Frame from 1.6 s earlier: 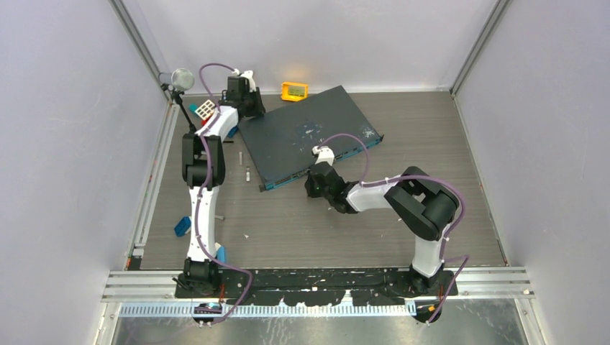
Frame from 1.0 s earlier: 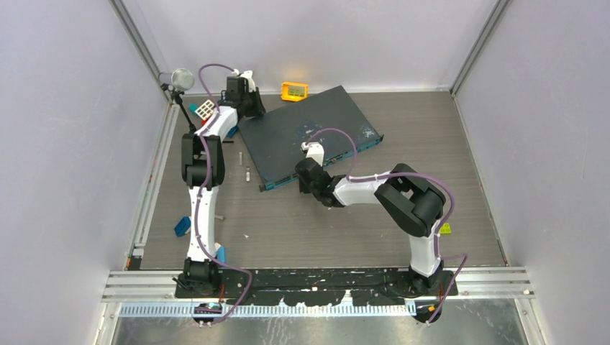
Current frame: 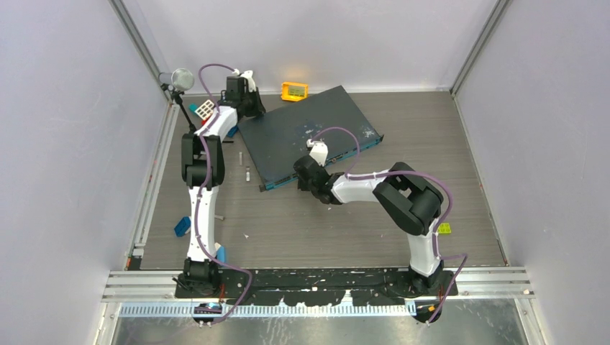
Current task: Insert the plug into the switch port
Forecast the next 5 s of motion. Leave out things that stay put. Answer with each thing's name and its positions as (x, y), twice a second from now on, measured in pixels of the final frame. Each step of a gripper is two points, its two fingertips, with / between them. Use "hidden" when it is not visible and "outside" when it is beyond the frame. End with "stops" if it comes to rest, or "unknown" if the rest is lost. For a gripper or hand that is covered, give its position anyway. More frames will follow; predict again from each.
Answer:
robot's left gripper: (264, 111)/(266, 111) (264, 110)/(266, 110) (265, 110)/(266, 110) (272, 110)/(272, 110) (269, 110)/(270, 110) (260, 112)/(267, 111) (258, 113)/(265, 110) (250, 116)/(257, 112) (256, 115)/(262, 112) (258, 114)/(264, 112) (263, 115)/(268, 114)
robot's right gripper: (303, 178)/(303, 178) (302, 176)/(302, 176) (323, 177)/(324, 177) (339, 174)/(341, 174) (343, 172)/(345, 172) (344, 173)/(346, 173) (344, 175)/(346, 176) (354, 170)/(357, 171) (374, 123)/(381, 127) (379, 130)/(387, 135) (384, 141)/(385, 142)

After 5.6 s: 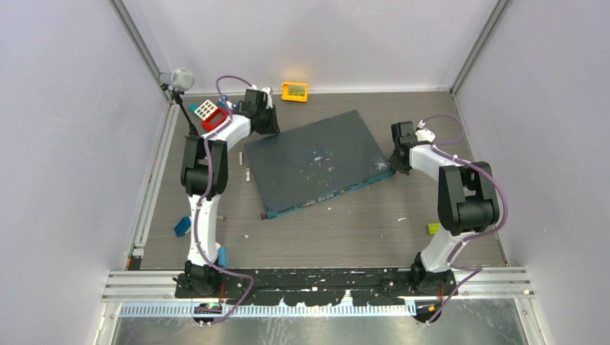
small silver plug: (240, 158) (240, 158) (240, 158) (240, 158) (240, 158) (240, 158) hidden (272, 207) (270, 230) (268, 236) (267, 237)
robot's left gripper: (276, 133)/(281, 132) (264, 129)/(275, 128) (230, 149)/(241, 147) (232, 157)/(242, 155) (236, 160)/(244, 158) (237, 160)/(239, 160) (256, 157)/(258, 156) (269, 212)/(271, 212) (270, 238)/(272, 239) stops
robot's right gripper: (396, 167)/(398, 168) (400, 153)/(410, 159) (399, 157)/(411, 164) (397, 163)/(408, 169) (396, 163)/(407, 169) (396, 163)/(406, 169) (393, 158)/(403, 162) (334, 203)/(342, 189) (304, 254)/(299, 232) (288, 238)/(283, 221) (275, 237)/(271, 223)

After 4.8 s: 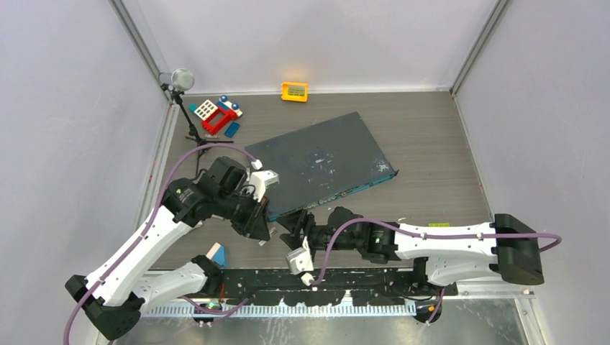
small silver plug: (267, 236) (267, 239) (267, 240) (270, 237) (290, 221) (309, 205) (321, 202) (315, 204) (313, 204) hidden hidden
robot's left gripper: (268, 235)/(270, 237) (269, 236)/(270, 238) (269, 237)/(271, 238) (269, 237)/(271, 239) (261, 218)/(277, 230) (244, 175)/(273, 187) (249, 151)/(278, 155) (255, 131)/(279, 133) (250, 124)/(272, 126) (246, 130)/(267, 130) (248, 137)/(268, 135)
robot's right gripper: (280, 236)/(275, 221) (274, 237)/(270, 227) (275, 233)/(272, 226) (275, 234)/(273, 230) (285, 231)/(284, 227) (310, 218)/(312, 214) (330, 212)/(334, 210) (326, 230)/(329, 228) (321, 232)/(325, 230) stops

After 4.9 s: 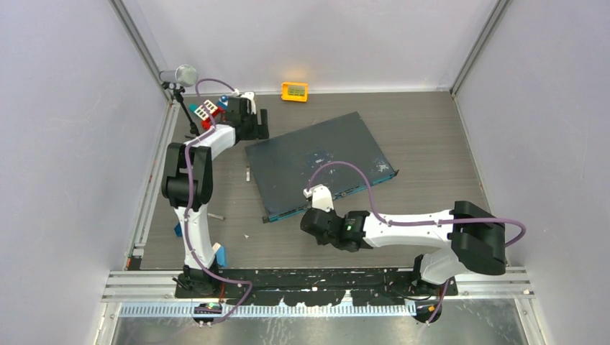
robot's right gripper: (318, 231)/(322, 229) (310, 230)/(313, 228) (303, 227)/(307, 225) (304, 224)/(307, 223) (305, 223)/(309, 222) stops

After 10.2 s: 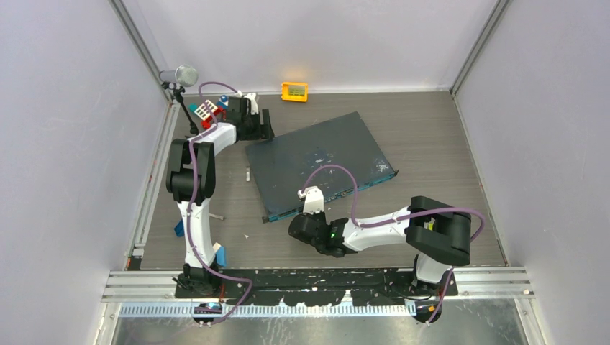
robot's right gripper: (305, 222)/(309, 221) (305, 222)/(309, 221) (302, 217)/(306, 216) (302, 214)/(306, 213) (296, 213)/(310, 209) (299, 219)/(313, 214) (311, 229)/(311, 229) (305, 226)/(305, 226) (307, 221)/(307, 221) (304, 217)/(304, 217) (304, 214)/(304, 214)

